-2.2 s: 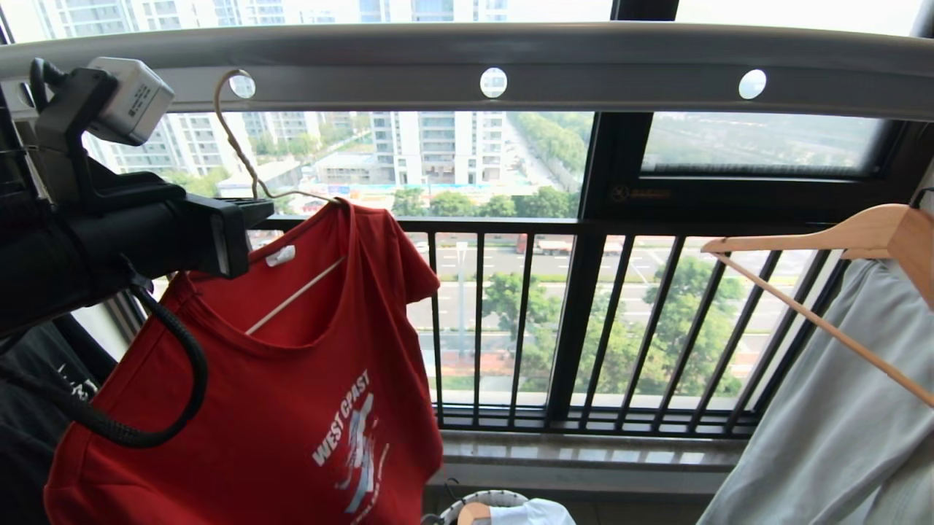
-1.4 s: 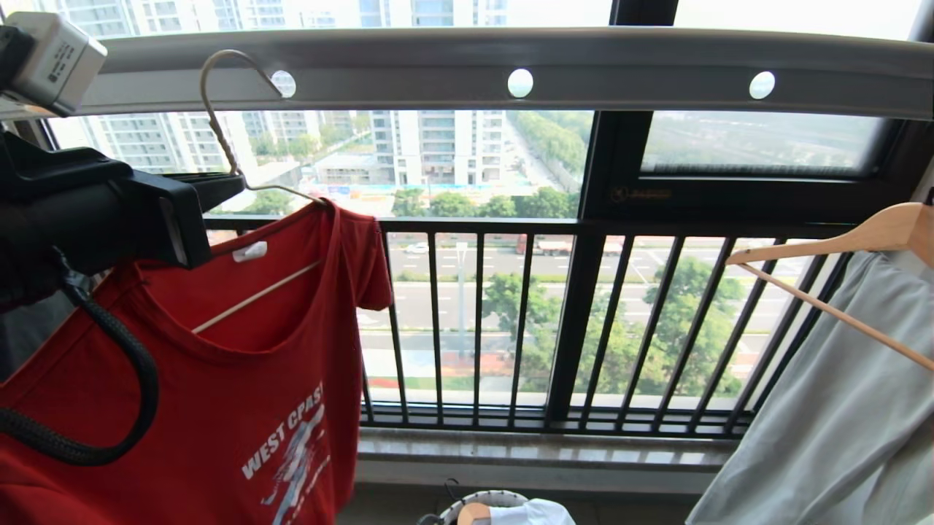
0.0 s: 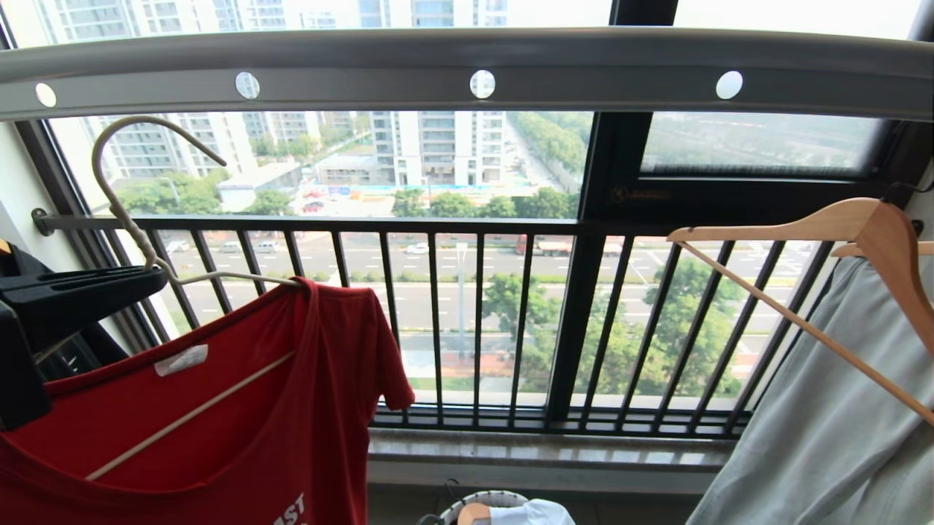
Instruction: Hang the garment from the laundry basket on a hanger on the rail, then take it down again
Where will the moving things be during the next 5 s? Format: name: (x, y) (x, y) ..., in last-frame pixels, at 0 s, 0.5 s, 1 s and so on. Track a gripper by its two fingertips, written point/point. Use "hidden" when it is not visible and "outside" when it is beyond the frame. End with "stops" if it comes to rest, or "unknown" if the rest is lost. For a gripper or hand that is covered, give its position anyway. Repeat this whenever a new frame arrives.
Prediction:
red printed T-shirt: (197, 474) (242, 471) (287, 468) (345, 467) (365, 461) (374, 461) (382, 463) (387, 458) (396, 452) (394, 452) (385, 455)
beige wire hanger: (161, 344) (220, 347) (279, 351) (334, 363) (356, 357) (368, 360) (377, 365) (379, 359) stops
robot's left gripper: (162, 268)/(166, 269) (212, 280)/(216, 282) (272, 281)/(276, 282) (331, 301)/(334, 302) (352, 285)/(355, 286) (379, 309)/(382, 311) (377, 304)/(381, 306) stops
robot's right gripper: outside (910, 415)/(911, 414) (691, 296)/(691, 295) (549, 334)/(550, 333) (481, 382)/(523, 358) (459, 361)/(525, 334) (450, 356)/(523, 331) (471, 344)/(516, 330) (501, 322)/(502, 322) (501, 324)/(502, 324) (465, 355)/(510, 338)

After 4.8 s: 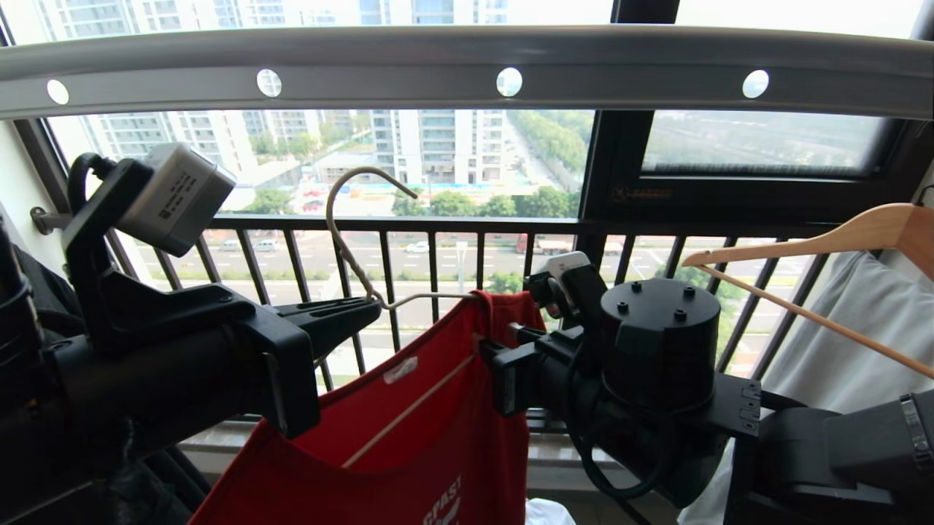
red printed T-shirt: (385, 455) (385, 455) (385, 455) (377, 458) (382, 455) (380, 455) (393, 451) (406, 446) (410, 443) (415, 440) (421, 441)
beige wire hanger: (379, 354) (381, 354) (382, 354) (381, 358) (382, 354) (380, 352) (385, 349) (391, 347) (395, 346) (399, 346) (403, 354)
robot's left gripper: (376, 298)/(379, 299) (385, 303)/(389, 305) (379, 298)/(383, 299) (380, 297)/(384, 299) (379, 296)/(383, 298) (377, 294)/(381, 296) (378, 295)/(381, 296) (379, 301)/(383, 302) (381, 302)/(384, 303) (381, 305)/(384, 306) (383, 318)/(386, 319)
robot's right gripper: (478, 343)/(508, 333) (454, 359)/(515, 337) (454, 356)/(526, 330) (462, 342)/(539, 315) (469, 336)/(547, 310) (475, 332)/(542, 311) (506, 315)/(515, 313) (513, 313)/(514, 313) (514, 317)/(515, 316) (532, 295)/(533, 295) (533, 298)/(534, 298)

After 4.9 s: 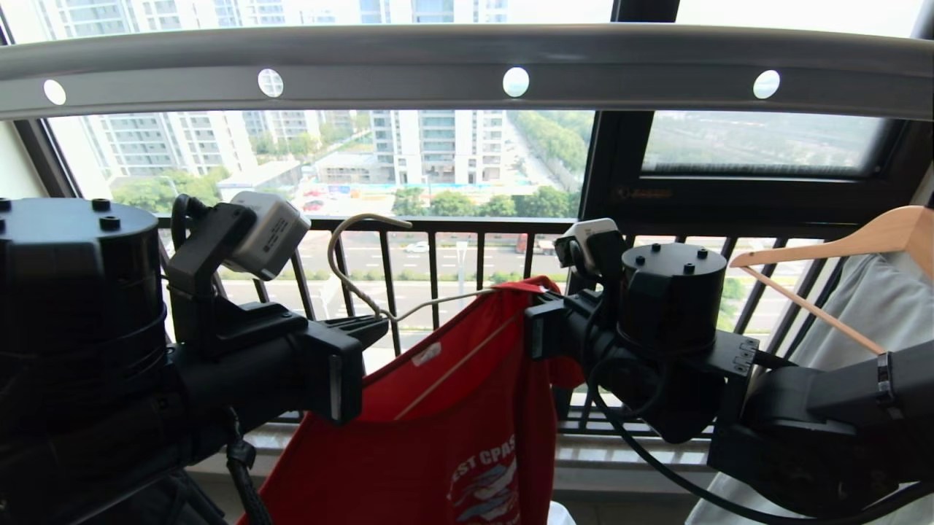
red printed T-shirt: (423, 440) (404, 446) (406, 445) (418, 437) (426, 435) (426, 432) (437, 426) (433, 435) (442, 454) (461, 468) (477, 467)
beige wire hanger: (404, 353) (396, 358) (398, 362) (406, 359) (409, 365) (405, 356) (405, 347) (410, 328) (412, 314) stops
robot's left gripper: (384, 316)/(387, 317) (380, 321)/(383, 322) (378, 328)/(381, 328) (379, 331)/(382, 331) (382, 339)/(385, 340) (379, 333)/(382, 334) (376, 329)/(379, 330) (378, 314)/(381, 314) (389, 309)/(392, 310) (397, 281)/(400, 281) (390, 284)/(393, 285)
robot's right gripper: (534, 296)/(535, 296) (523, 315)/(524, 314) (526, 314)/(527, 314) (536, 307)/(537, 306) (538, 301)/(540, 301) (552, 288)/(553, 288) (556, 290)/(557, 290) (542, 308)/(544, 308) (508, 330)/(509, 329) (493, 348)/(495, 347) (493, 352)/(495, 352)

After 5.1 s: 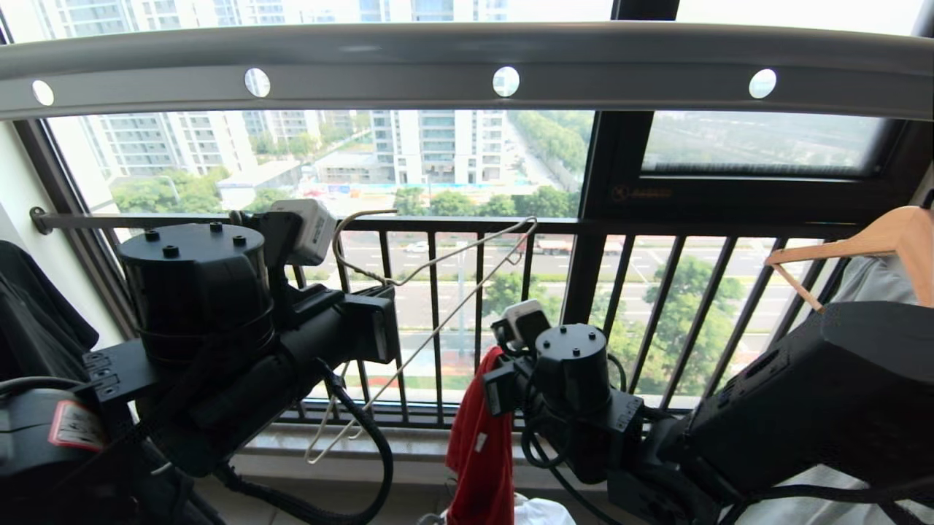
red printed T-shirt: (482, 467) (484, 470) (504, 478) (493, 481) (486, 480) (481, 482) (482, 484) (484, 494) (483, 509) stops
beige wire hanger: (409, 312) (407, 310) (404, 305) (404, 313) (404, 314) (404, 314) (400, 311) (394, 308) (393, 308) (391, 312) (390, 326)
robot's right gripper: (497, 353)/(498, 352) (506, 358)/(507, 358) (509, 379)/(509, 378) (507, 388)/(508, 388) (493, 391)/(514, 374) (493, 412)/(525, 379) (490, 400)/(524, 362) (500, 406)/(531, 366) (509, 405)/(533, 374) (538, 405)/(539, 404) (600, 413)/(601, 412)

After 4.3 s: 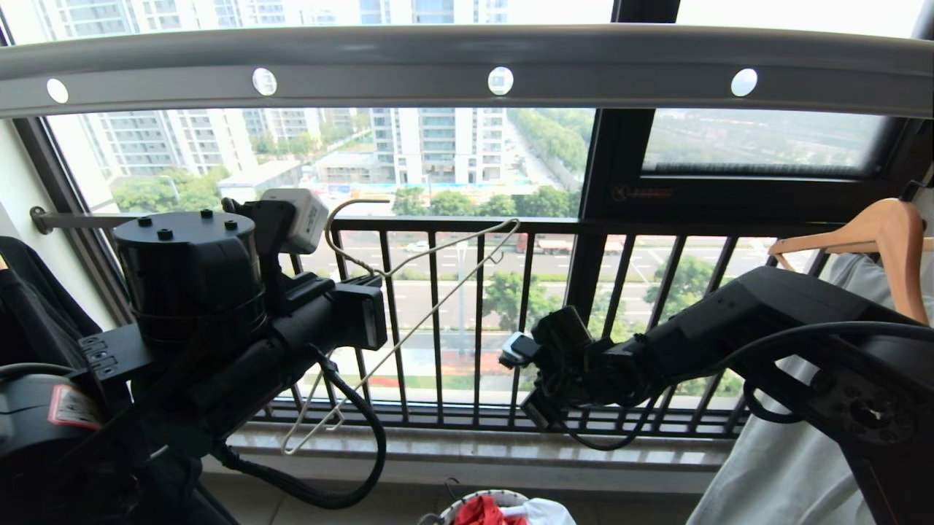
beige wire hanger: (391, 308) (391, 321) (390, 334) (366, 362) (289, 388) (221, 391) (190, 386) (158, 369) (165, 343) (194, 316) (217, 287)
robot's left gripper: (377, 275)/(380, 276) (378, 280)/(381, 280) (383, 293)/(386, 293) (363, 323)/(366, 324) (281, 360)/(284, 361) (195, 357)/(199, 357) (175, 353)/(179, 353) (134, 345)/(138, 345) (106, 311)/(111, 311) (167, 287)/(170, 288) (211, 225)/(215, 226)
robot's right gripper: (526, 407)/(538, 392) (573, 414)/(574, 413) (673, 401)/(675, 400) (904, 376)/(906, 376) outside outside outside outside outside stops

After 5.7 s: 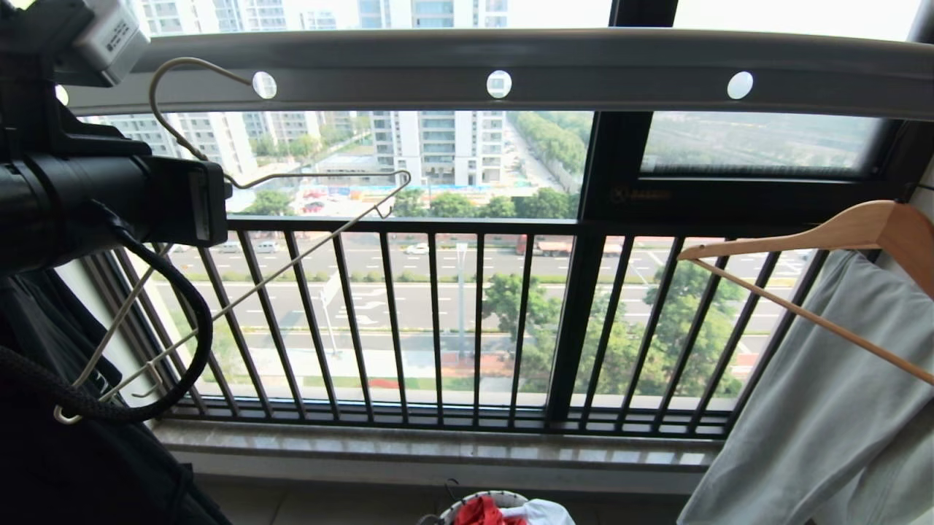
beige wire hanger: (231, 235) (229, 227) (245, 214) (253, 229) (258, 243) (265, 251) (253, 261) (248, 264) (249, 261) (264, 258) (293, 255)
robot's left gripper: (227, 184)/(231, 185) (227, 176)/(231, 177) (242, 165)/(246, 166) (260, 177)/(264, 178) (269, 193)/(273, 194) (271, 220)/(274, 221) (264, 235)/(267, 236) (257, 247)/(260, 248) (253, 249)/(256, 250) (223, 245)/(281, 258) (180, 235)/(269, 254)

